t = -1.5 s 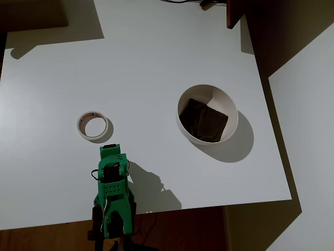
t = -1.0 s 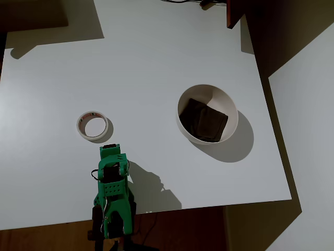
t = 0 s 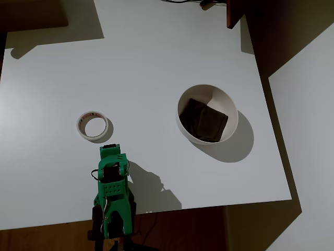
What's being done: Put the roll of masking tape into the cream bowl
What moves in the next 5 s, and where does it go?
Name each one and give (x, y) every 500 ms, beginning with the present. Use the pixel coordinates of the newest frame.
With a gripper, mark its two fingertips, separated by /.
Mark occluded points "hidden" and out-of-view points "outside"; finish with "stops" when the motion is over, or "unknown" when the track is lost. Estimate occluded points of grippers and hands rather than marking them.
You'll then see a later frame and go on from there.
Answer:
roll of masking tape: (93, 126) (93, 126) (93, 126) (93, 126) (93, 126) (93, 126) (95, 129) (95, 125) (114, 117) (145, 108) (189, 118)
gripper: (113, 149)/(113, 149) (109, 142)/(109, 142) (103, 137)/(103, 135) (105, 136)/(104, 128) (103, 139)/(102, 130) (100, 143)/(99, 135) (99, 145)/(99, 143) (99, 143)/(99, 140) (105, 127)/(104, 125) (138, 120)/(139, 118) (188, 132)/(190, 130)

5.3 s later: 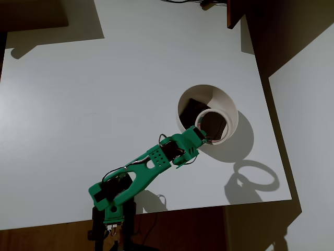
roll of masking tape: (213, 127) (222, 110) (224, 108) (223, 107) (212, 109) (221, 112) (213, 117) stops
gripper: (205, 137)/(207, 136) (214, 122)/(216, 120) (212, 111)/(214, 109) (217, 118)/(219, 117) (206, 119)/(207, 117) (213, 121)/(215, 120) (213, 120)/(219, 115) (212, 116)/(212, 116) (181, 96)/(181, 96) (126, 111)/(126, 111) (114, 128)/(114, 128)

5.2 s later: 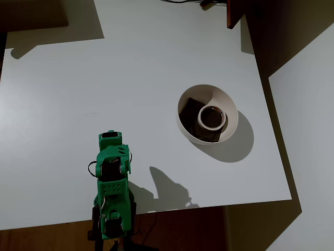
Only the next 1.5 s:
gripper: (114, 132)/(114, 132) (112, 143)/(112, 143) (112, 149)/(112, 149) (113, 149)/(113, 148)

